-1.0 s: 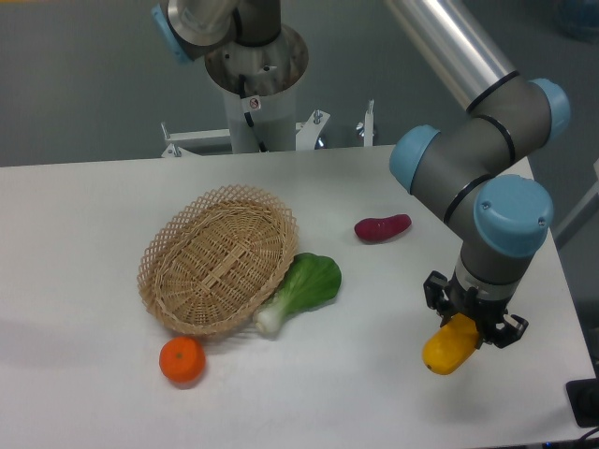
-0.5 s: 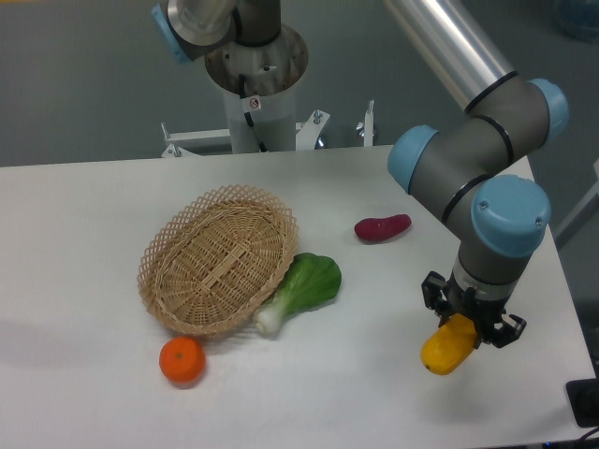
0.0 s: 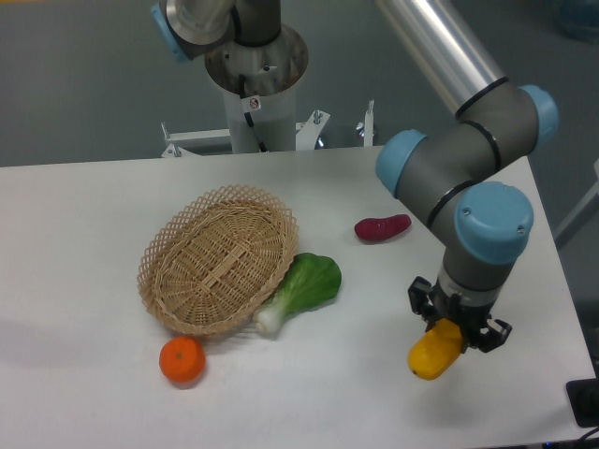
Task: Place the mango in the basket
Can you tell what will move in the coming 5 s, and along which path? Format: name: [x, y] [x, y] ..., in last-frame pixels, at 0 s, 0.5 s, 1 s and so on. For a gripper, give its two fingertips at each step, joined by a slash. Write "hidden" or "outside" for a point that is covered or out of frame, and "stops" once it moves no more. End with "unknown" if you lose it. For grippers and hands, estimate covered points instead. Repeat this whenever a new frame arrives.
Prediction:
yellow mango: [440, 345] [390, 342] [312, 335] [241, 300] [211, 277] [198, 263] [201, 249] stops
gripper: [461, 343]/[441, 332] [421, 347]/[403, 335] [327, 341]/[312, 327] [245, 295]/[232, 279] [217, 287]/[204, 266] [215, 291]/[192, 252] [264, 305]/[233, 265] [376, 331]/[334, 293] [480, 334]/[431, 295] [513, 331]/[464, 292] [513, 333]/[465, 293]

